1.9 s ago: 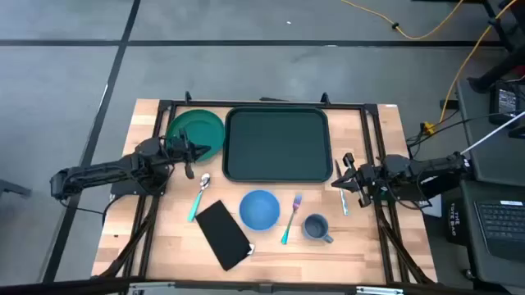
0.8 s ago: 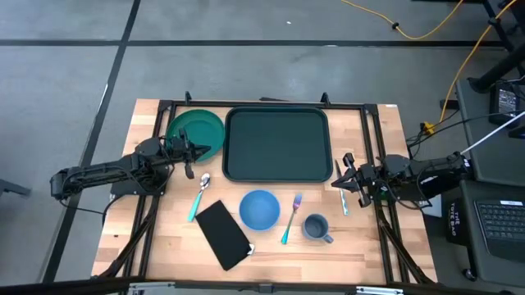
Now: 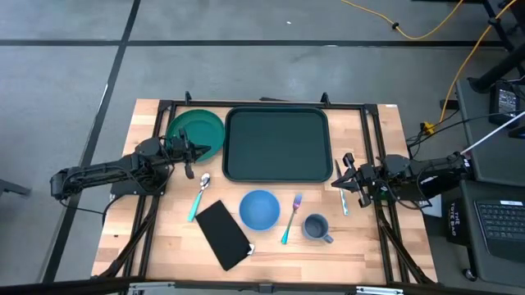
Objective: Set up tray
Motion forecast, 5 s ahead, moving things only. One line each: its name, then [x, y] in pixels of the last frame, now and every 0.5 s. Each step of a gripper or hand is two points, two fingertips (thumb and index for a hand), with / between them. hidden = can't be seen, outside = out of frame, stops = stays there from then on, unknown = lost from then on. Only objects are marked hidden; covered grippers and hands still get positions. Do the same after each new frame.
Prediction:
hand on the left: outside [425, 61]/[421, 68] [317, 20]/[314, 25] outside outside outside outside outside outside outside outside
robot's left gripper: [211, 148]/[211, 148] [211, 148]/[211, 148] [211, 148]/[211, 148] [211, 148]/[211, 148] [211, 148]/[211, 148] [211, 148]/[211, 148] [211, 148]/[211, 148] [211, 148]/[211, 148] [211, 149]/[211, 149] [215, 153]/[215, 153] [224, 164]/[224, 164]
robot's right gripper: [332, 186]/[332, 184] [332, 186]/[332, 184] [332, 186]/[332, 184] [332, 186]/[332, 184] [332, 186]/[332, 184] [332, 186]/[332, 184] [331, 181]/[331, 180] [331, 181]/[331, 181] [330, 169]/[330, 169] [317, 158]/[317, 158] [315, 163]/[315, 163]

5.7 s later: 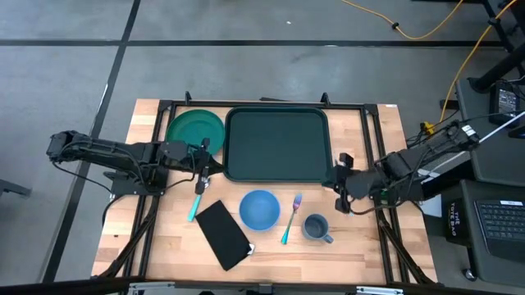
robot's right gripper: [324, 187]/[324, 187] [336, 203]/[336, 203] [341, 220]/[341, 220] [339, 236]/[339, 236] [341, 241]/[342, 239] [335, 242]/[338, 236] [334, 244]/[339, 232] [332, 244]/[337, 232] [326, 243]/[332, 231] [325, 240]/[330, 232] [327, 236]/[329, 234]

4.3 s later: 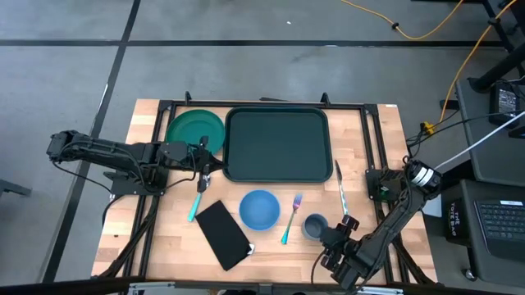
grey-blue mug: [316, 227] [315, 228] [314, 228] [317, 219] [304, 197] [291, 176] [283, 160] [278, 152] [273, 143] [268, 140] [267, 140]
robot's left gripper: [229, 166]/[229, 166] [229, 166]/[229, 166] [229, 166]/[229, 166] [229, 165]/[229, 166] [231, 160]/[231, 161] [248, 161]/[248, 163] [252, 155]/[251, 161] [257, 144]/[256, 152] [259, 144]/[257, 152] [262, 142]/[260, 149] [266, 142]/[264, 149]
robot's right gripper: [325, 241]/[330, 231] [326, 238]/[329, 234] [327, 236]/[329, 232] [329, 227]/[331, 223] [320, 203]/[321, 200] [305, 177]/[305, 174] [297, 160]/[297, 157] [292, 151]/[292, 148] [286, 143]/[286, 140] [282, 139]/[282, 135] [283, 140]/[283, 137]

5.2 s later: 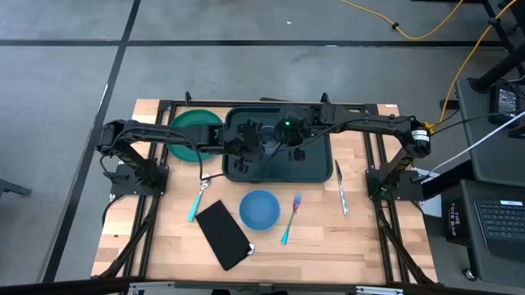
grey-blue mug: [267, 140] [267, 140] [267, 139] [262, 136] [252, 127] [243, 118] [245, 118] stops
hand on the left: outside outside outside outside outside outside outside [210, 287]/[188, 282] [206, 284]/[188, 278] [203, 281]/[187, 274] [202, 278]/[189, 265]
robot's left gripper: [265, 143]/[263, 150] [266, 142]/[264, 149] [265, 147]/[265, 148] [261, 144]/[261, 144] [249, 137]/[249, 137] [239, 127]/[239, 127] [241, 128]/[241, 129] [248, 118]/[248, 118] [245, 118]/[245, 118] stops
robot's right gripper: [283, 140]/[283, 137] [283, 139]/[283, 136] [282, 139]/[282, 135] [282, 139]/[281, 131] [283, 131]/[283, 124] [285, 132]/[285, 132] [286, 147]/[286, 147] stops

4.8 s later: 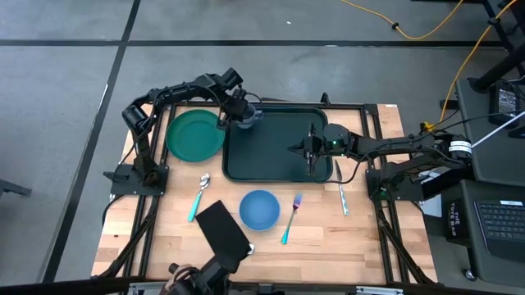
hand on the left: [202, 279]/[189, 266] [203, 277]/[191, 262] [204, 276]/[192, 259] [205, 277]/[194, 259] [200, 281]/[191, 265] [197, 290]/[189, 281] outside outside outside outside outside
robot's left gripper: [243, 121]/[243, 121] [243, 121]/[243, 121] [245, 118]/[245, 119] [247, 116]/[246, 120] [248, 112]/[246, 118] [245, 109]/[243, 115] [236, 134]/[236, 135] [223, 143]/[223, 143] [217, 141]/[218, 144] [207, 148]/[211, 153] [206, 152]/[210, 158]

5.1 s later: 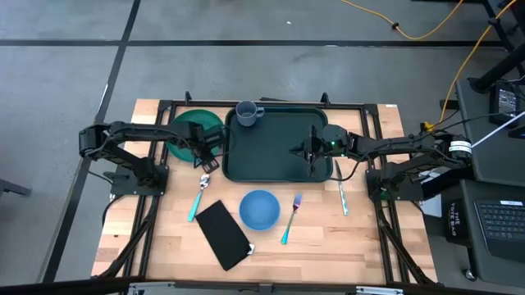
green plate: [195, 135] [195, 135] [195, 135] [196, 134] [196, 134] [196, 134] [195, 128] [196, 117] [211, 122] [235, 138] [244, 149]
robot's left gripper: [206, 153]/[209, 159] [202, 155]/[205, 161] [202, 154]/[205, 159] [201, 158]/[204, 164] [202, 159]/[203, 163] [202, 159]/[203, 160] [200, 153]/[200, 153] [203, 144]/[203, 144] [212, 152]/[212, 152] [229, 167]/[229, 167] [237, 178]/[237, 178]

